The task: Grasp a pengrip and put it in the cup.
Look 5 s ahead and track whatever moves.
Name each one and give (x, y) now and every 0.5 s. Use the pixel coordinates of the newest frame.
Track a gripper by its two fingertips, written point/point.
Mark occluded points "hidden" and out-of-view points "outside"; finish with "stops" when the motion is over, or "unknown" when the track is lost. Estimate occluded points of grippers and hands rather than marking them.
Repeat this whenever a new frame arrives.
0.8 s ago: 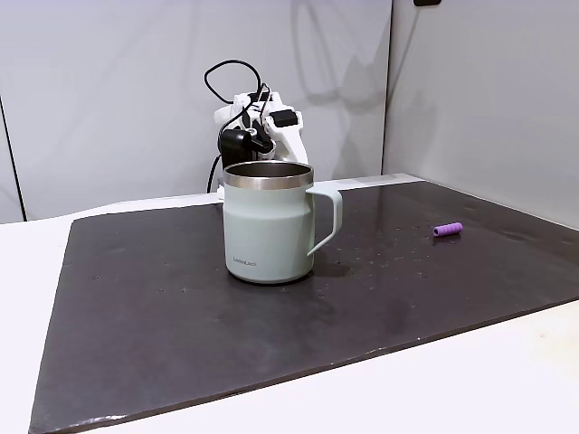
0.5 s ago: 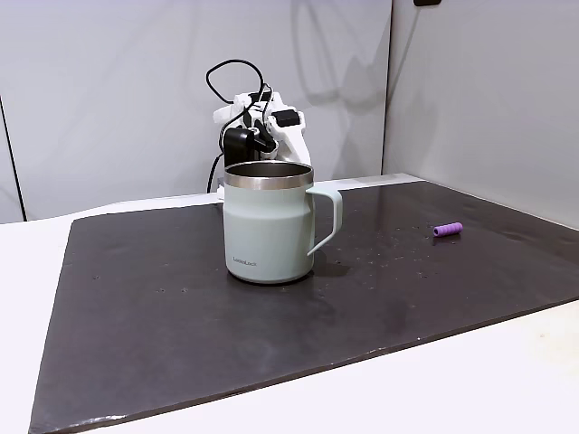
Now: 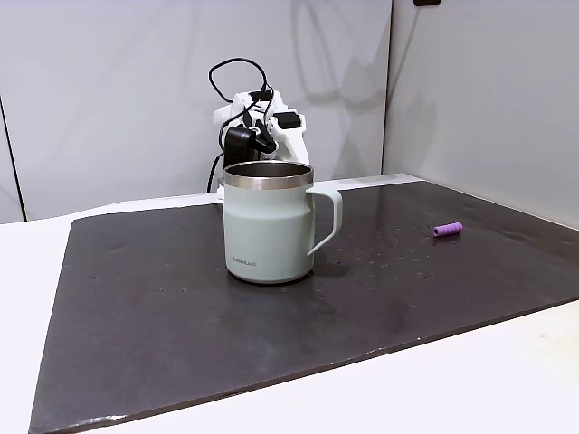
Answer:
purple pen grip: (448, 230) (448, 230) (448, 230) (448, 230) (448, 230) (448, 230) (449, 227) (453, 200) (441, 121) (358, 94) (275, 98)
white robot gripper: (303, 189)/(308, 186) (329, 124)/(332, 118) (367, 120)/(373, 115) (405, 133)/(418, 128) (431, 177)/(458, 173) (435, 217)/(458, 221) (440, 229)/(455, 234) (444, 201)/(452, 204) (433, 121)/(440, 122) (349, 94)/(354, 96) (268, 98)/(268, 99)

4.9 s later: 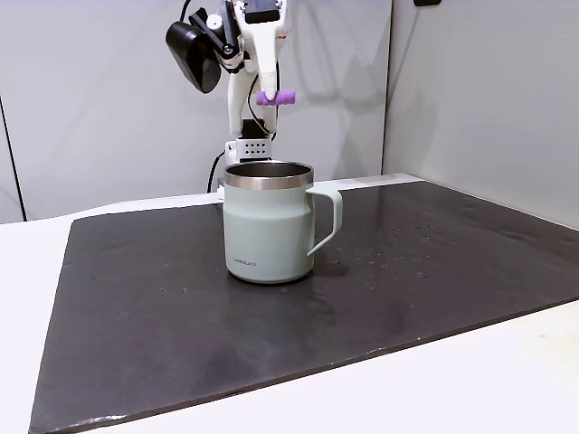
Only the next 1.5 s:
white robot gripper: (270, 97)/(271, 99) (261, 105)/(258, 95) (252, 113)/(246, 91) (247, 118)/(239, 89)

